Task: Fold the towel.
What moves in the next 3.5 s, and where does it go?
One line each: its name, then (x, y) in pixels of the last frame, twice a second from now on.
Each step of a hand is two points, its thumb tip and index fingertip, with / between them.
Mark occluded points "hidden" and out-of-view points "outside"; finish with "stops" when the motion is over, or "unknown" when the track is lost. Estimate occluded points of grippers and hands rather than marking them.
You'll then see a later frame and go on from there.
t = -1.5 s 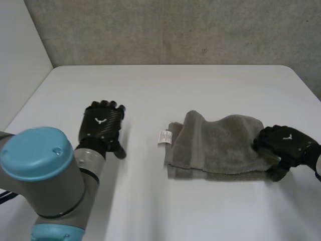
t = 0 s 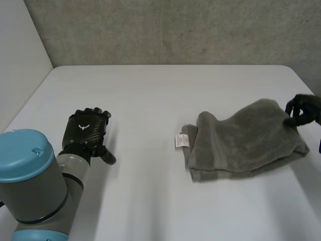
gray towel: (244, 144) (215, 146) (210, 149) stops
left robot hand: (112, 161)/(108, 114) (112, 162)/(107, 115) (115, 153)/(110, 105) (185, 140)/(183, 94) (193, 168)/(192, 126) (185, 155)/(185, 111) (145, 120)/(143, 71) (99, 110)/(93, 61)
right robot hand: (286, 122)/(288, 113) (198, 135)/(196, 121) (198, 136)/(197, 89) (235, 141)/(223, 96) (231, 161)/(214, 123) (236, 149)/(223, 108) (255, 113)/(253, 62) (270, 89)/(278, 29)

